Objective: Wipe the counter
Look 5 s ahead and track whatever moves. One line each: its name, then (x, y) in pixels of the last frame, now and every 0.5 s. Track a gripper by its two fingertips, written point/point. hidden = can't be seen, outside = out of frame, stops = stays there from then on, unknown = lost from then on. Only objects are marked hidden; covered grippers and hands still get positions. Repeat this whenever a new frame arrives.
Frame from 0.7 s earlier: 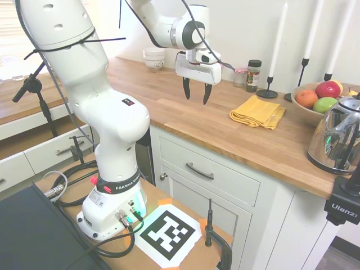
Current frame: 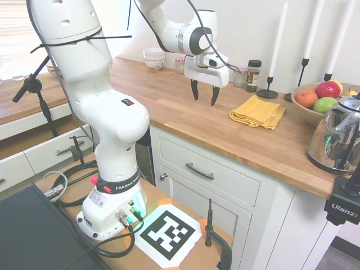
yellow folded cloth: (258, 113) (258, 113) (258, 113) (258, 113) (258, 113) (257, 113) (256, 113) (253, 112) (246, 110) (223, 104) (198, 98)
gripper: (213, 103)/(198, 98) (243, 94)/(227, 89) (261, 93)/(245, 88) (266, 105)/(250, 99) (265, 109)/(250, 104) (264, 110)/(251, 104) (261, 109)/(253, 105) (256, 107)/(255, 107) (251, 106)/(250, 106) (223, 98)/(223, 98) (199, 93)/(198, 92)

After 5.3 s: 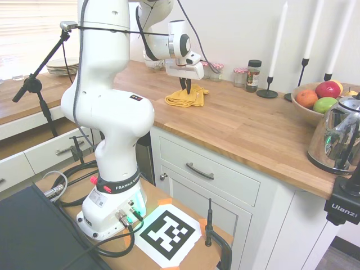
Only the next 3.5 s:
yellow folded cloth: (187, 96) (184, 96) (204, 99) (231, 106) (249, 113) stops
gripper: (189, 91)/(189, 91) (187, 91)/(186, 91) (205, 94)/(204, 93) (229, 99)/(228, 99) (248, 105)/(248, 105) (250, 105)/(249, 105) (252, 105)/(249, 104) (257, 105)/(248, 100)

